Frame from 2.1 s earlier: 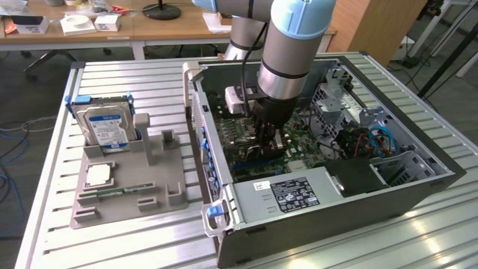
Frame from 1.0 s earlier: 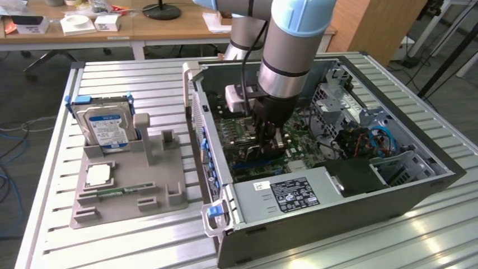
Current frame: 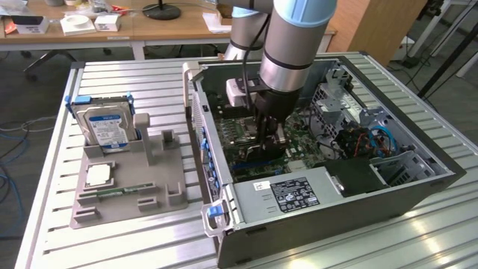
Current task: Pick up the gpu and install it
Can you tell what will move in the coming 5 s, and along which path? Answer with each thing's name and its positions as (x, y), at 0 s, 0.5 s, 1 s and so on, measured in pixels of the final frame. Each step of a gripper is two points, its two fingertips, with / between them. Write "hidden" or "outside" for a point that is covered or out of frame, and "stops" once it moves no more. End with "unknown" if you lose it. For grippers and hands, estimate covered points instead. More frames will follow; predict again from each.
gripper: (261, 144)/(265, 153) (262, 142)/(266, 151) (263, 139)/(267, 148) (264, 135)/(268, 144) (265, 132)/(269, 141) (266, 130)/(270, 139) (267, 127)/(271, 136) stops

